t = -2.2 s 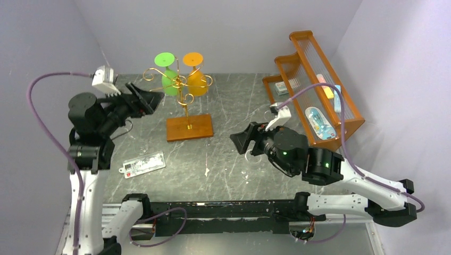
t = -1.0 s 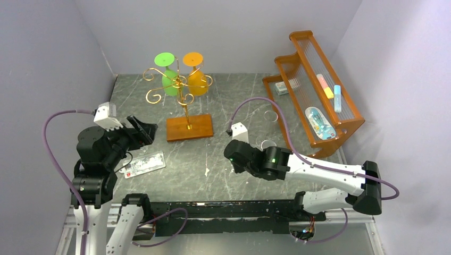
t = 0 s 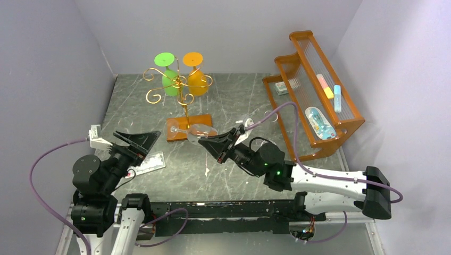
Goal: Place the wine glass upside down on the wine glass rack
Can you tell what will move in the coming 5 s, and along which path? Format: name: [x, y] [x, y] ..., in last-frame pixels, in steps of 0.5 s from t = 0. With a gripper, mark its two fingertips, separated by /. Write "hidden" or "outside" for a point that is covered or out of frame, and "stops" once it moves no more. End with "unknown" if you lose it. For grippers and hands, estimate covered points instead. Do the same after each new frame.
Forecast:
clear wine glass: [195, 132] [177, 141] [166, 142] [158, 144] [156, 145] [154, 146] [156, 150] [161, 155] [163, 157] stops
robot's left gripper: [153, 141]/[158, 132] [147, 143]/[146, 130] [142, 147]/[140, 134] [136, 142]/[135, 137] [133, 137]/[132, 137] [134, 133]/[134, 132] [152, 134]/[153, 135] [164, 140]/[164, 141] [166, 144]/[166, 144] stops
robot's right gripper: [201, 138]/[201, 138] [188, 148]/[188, 148] [175, 153]/[175, 153] [168, 157]/[168, 157] [166, 160]/[166, 159] [179, 174]/[185, 158] [185, 168]/[193, 148] [170, 166]/[174, 151] [164, 169]/[166, 150] [161, 161]/[161, 153] [158, 155]/[158, 155]

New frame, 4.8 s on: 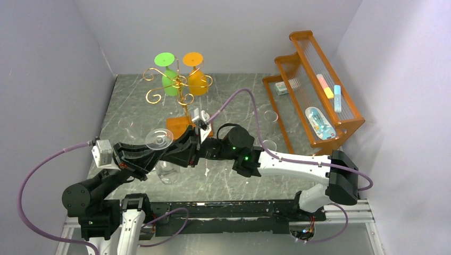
clear wine glass: [164, 157] [171, 159] [186, 142] [205, 121] [216, 100] [212, 93] [209, 91] [206, 91] [206, 97] [205, 101] [206, 96]
robot's left gripper: [166, 144]/[166, 145] [160, 139]/[166, 147] [142, 132]/[162, 153] [127, 103]/[149, 109] [131, 106]/[151, 106] [129, 110]/[149, 108] [127, 112]/[147, 109] [128, 114]/[148, 110] stops
robot's right gripper: [158, 158]/[159, 154] [163, 156]/[163, 155] [195, 135]/[196, 135] [210, 111]/[210, 111] [215, 91]/[216, 91] [211, 85]/[211, 85] [208, 82]/[208, 82] [200, 84]/[201, 84] [197, 90]/[197, 90] [201, 94]/[201, 93] [205, 89]/[205, 88]

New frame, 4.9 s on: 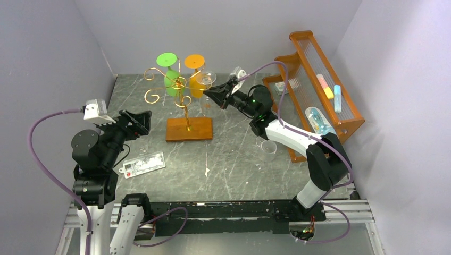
clear champagne flute: [266, 126] [266, 126] [266, 126] [266, 126] [266, 126] [266, 126] [265, 124] [260, 110] [270, 94] [271, 88] [260, 82]
robot's left gripper: [130, 115]/[150, 111] [130, 115]/[150, 111] [130, 117]/[151, 114] [133, 121]/[154, 121] [140, 126]/[160, 128] [142, 129]/[161, 131] [143, 129]/[162, 132] [151, 115]/[168, 121] [155, 92]/[165, 98] [160, 76]/[165, 79] [225, 86]/[231, 88]
robot's right gripper: [205, 89]/[205, 89] [203, 91]/[204, 90] [206, 100]/[214, 91] [235, 104]/[246, 99] [257, 114]/[270, 115] [260, 116]/[266, 116] [260, 114]/[260, 114] [271, 104]/[271, 104] [288, 100]/[288, 100] [292, 98]/[292, 98] [279, 89]/[279, 89]

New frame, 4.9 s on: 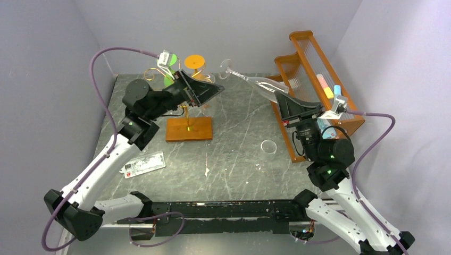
clear champagne flute: [259, 82] [263, 79] [263, 80] [260, 84] [250, 94] [242, 105] [247, 135] [246, 143] [247, 145] [247, 139] [224, 132]
robot's left gripper: [217, 85]/[223, 88] [238, 86]/[243, 81] [252, 81]/[253, 76] [246, 72]/[246, 70] [241, 71]/[241, 71] [242, 89]/[242, 89] [256, 128]/[256, 129] [256, 137]/[256, 137] [255, 137]/[255, 138] [232, 120]/[240, 139] [167, 99]/[186, 113]
robot's right gripper: [278, 90]/[278, 90] [287, 89]/[287, 89] [291, 94]/[291, 94] [288, 99]/[288, 99] [281, 111]/[284, 104] [271, 124]/[282, 114] [243, 143]/[244, 132] [242, 143]/[242, 139] [241, 142]/[241, 141] [240, 134]/[240, 134] [220, 127]/[220, 126]

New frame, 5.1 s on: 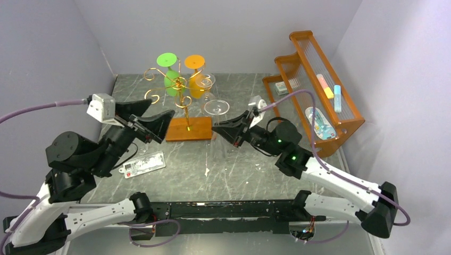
clear champagne flute: [219, 130] [202, 118] [197, 116] [186, 117] [188, 119] stops
robot's left gripper: [152, 100]/[174, 110] [112, 118]/[138, 117] [115, 122]/[140, 122] [116, 123]/[142, 123] [119, 124]/[145, 124] [124, 125]/[150, 126] [126, 125]/[152, 126] [133, 127]/[158, 129] [160, 142]/[181, 147] [173, 144]/[193, 149] [176, 146]/[196, 151]
robot's right gripper: [214, 124]/[214, 124] [197, 110]/[198, 110] [193, 108]/[194, 107] [181, 108]/[182, 107] [182, 115]/[183, 114] [185, 110]/[185, 110] [183, 116]/[191, 110] [201, 124]/[214, 114] [248, 131]/[263, 131] [260, 141]/[268, 142] [260, 144]/[260, 144]

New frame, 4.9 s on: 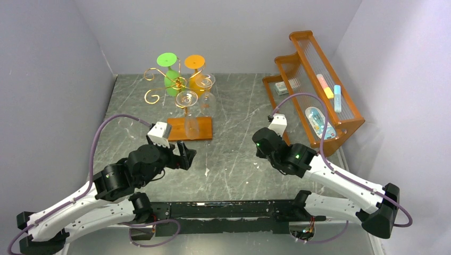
clear wine glass: [266, 154] [259, 136] [259, 113] [267, 103] [263, 105] [258, 107] [251, 109] [246, 112] [232, 116] [228, 131] [230, 146]
robot's left gripper: [176, 146]/[196, 151] [171, 140]/[188, 145] [190, 116]/[199, 126] [227, 106]/[230, 108] [243, 104]/[243, 106] [238, 100]/[236, 102] [242, 100]/[243, 102] [237, 100]/[237, 100] [229, 103]/[230, 104] [236, 129]/[237, 130] [234, 138]/[234, 139]
robot's right gripper: [260, 144]/[260, 144] [256, 135]/[256, 135] [269, 112]/[269, 112] [289, 113]/[289, 113] [283, 118]/[283, 118] [281, 119]/[281, 119] [277, 122]/[277, 122] [269, 126]/[269, 126] [271, 128]/[275, 116] [242, 128]/[249, 117] [235, 138]/[239, 131]

